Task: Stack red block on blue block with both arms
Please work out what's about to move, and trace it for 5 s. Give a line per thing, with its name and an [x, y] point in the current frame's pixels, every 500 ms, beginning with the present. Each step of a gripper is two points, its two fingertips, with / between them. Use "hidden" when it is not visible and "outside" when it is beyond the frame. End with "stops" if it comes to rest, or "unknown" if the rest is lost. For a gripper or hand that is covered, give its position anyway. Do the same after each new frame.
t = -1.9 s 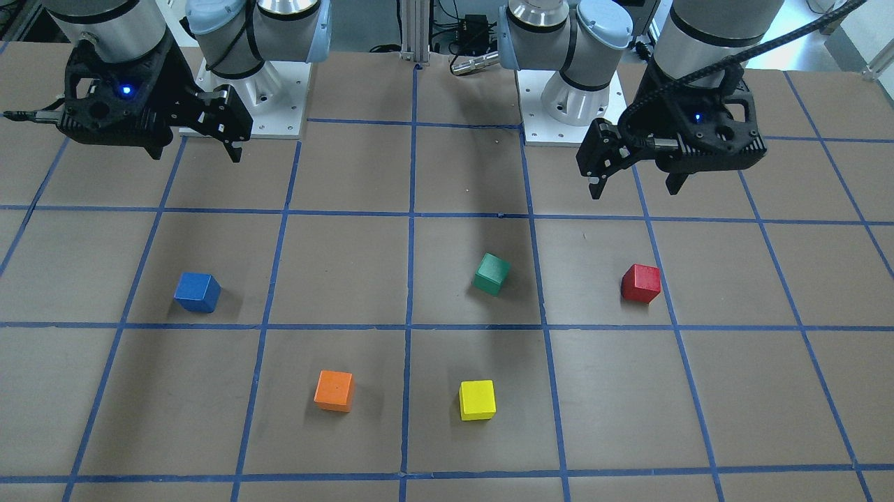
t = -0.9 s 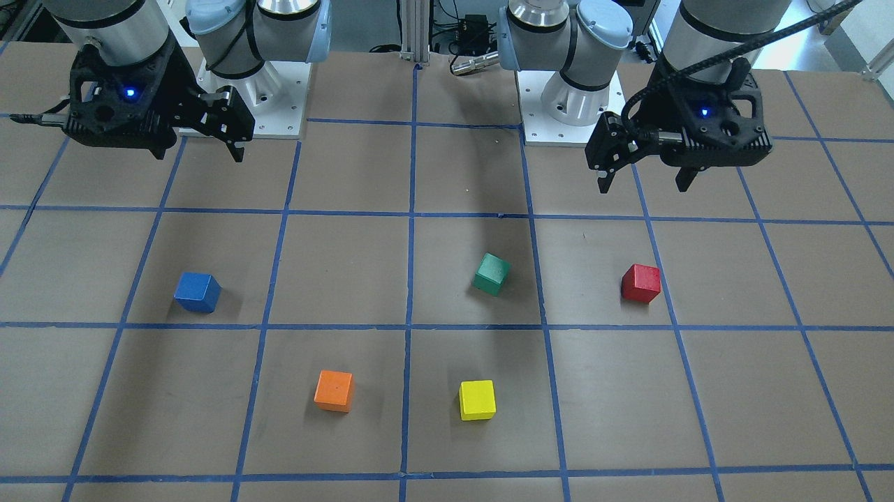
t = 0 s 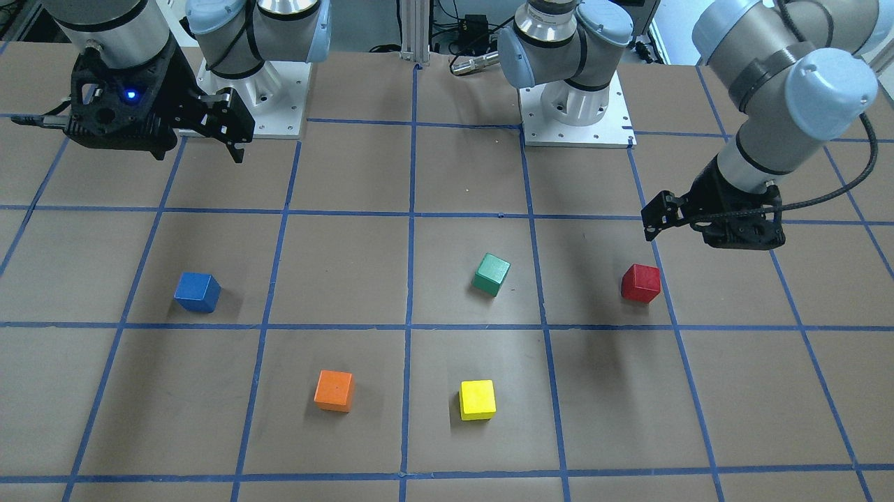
red block: [641, 283] [641, 283] [641, 283] [641, 283] [640, 284] [622, 287] [603, 291] [567, 294] [487, 299] [417, 304] [412, 310]
robot's left gripper: [701, 239]/[647, 237] [668, 263]/[620, 262] [663, 279]/[616, 276] [662, 288]/[615, 282] [651, 290]/[623, 287] [654, 292]/[626, 288] [644, 291]/[615, 290] [583, 299]/[552, 302] [477, 307]/[445, 309] [429, 315]/[398, 317] [420, 325]/[391, 326]

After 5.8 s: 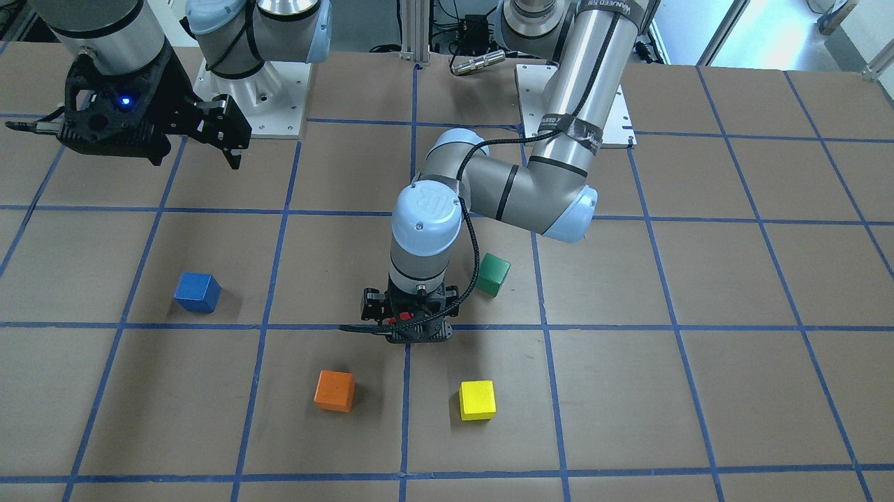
red block: [404, 321] [404, 321] [404, 321] [404, 321] [404, 321] [404, 321] [404, 321] [404, 321] [404, 321] [406, 322] [357, 315]
robot's left gripper: [434, 324]/[382, 326] [516, 319]/[459, 319] [624, 268]/[559, 269] [661, 216]/[591, 218] [658, 196]/[587, 194] [659, 187]/[588, 184] [662, 192]/[590, 185] [665, 189]/[594, 184] [668, 186]/[597, 186] stops
robot's right gripper: [235, 165]/[164, 161] [238, 175]/[167, 172] [285, 226]/[217, 228] [365, 276]/[302, 279] [412, 294]/[354, 295] [421, 307]/[366, 309] [431, 312]/[380, 315] [431, 311]/[380, 314] [430, 312]/[380, 315] [421, 315]/[390, 316] [415, 311]/[384, 312]

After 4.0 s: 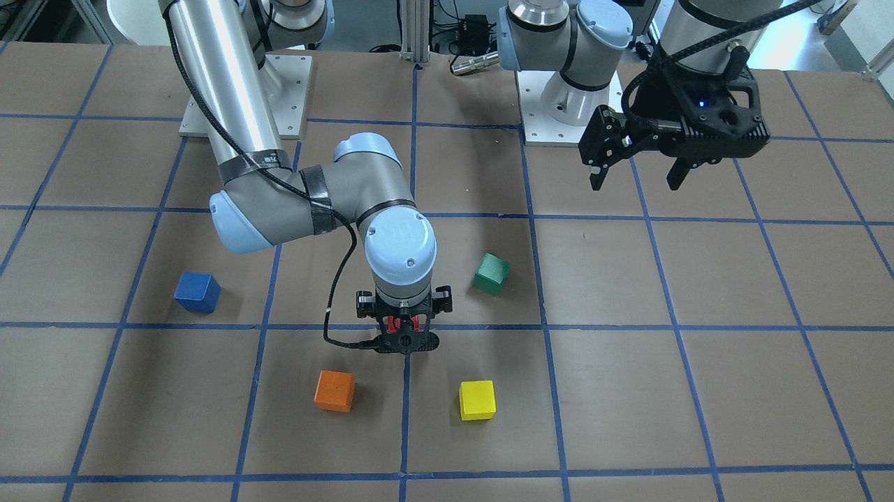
red block: [404, 321] [406, 322] [352, 314] [270, 302] [201, 292] [179, 289] [168, 286] [178, 282] [186, 279] stops
robot's right gripper: [430, 312]/[381, 315] [421, 315]/[391, 316] [414, 309]/[382, 311] [322, 293]/[286, 294] [211, 283]/[174, 281] [180, 281]/[145, 279] [190, 281]/[156, 280] [198, 277]/[166, 275] [202, 274]/[170, 272] [204, 273]/[171, 272] [211, 270]/[160, 269]

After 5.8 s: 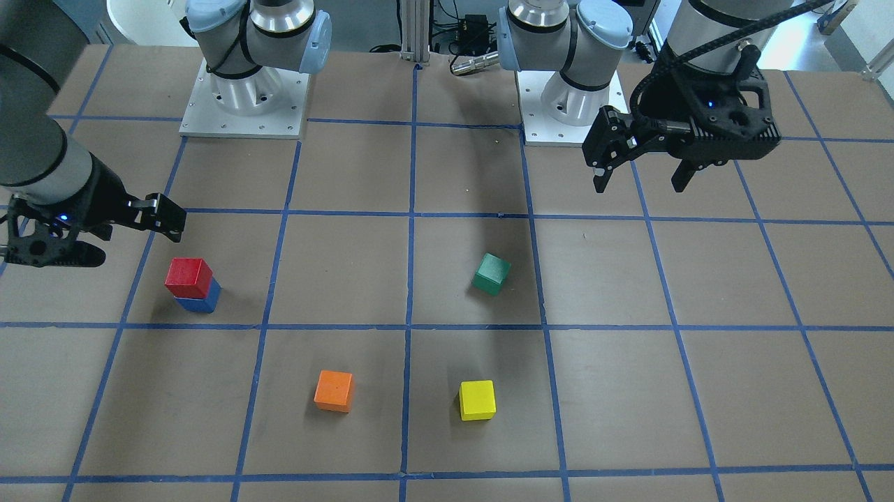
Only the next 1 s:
robot's right gripper: [178, 237]/[113, 235] [207, 203]/[133, 197] [247, 187]/[176, 181]

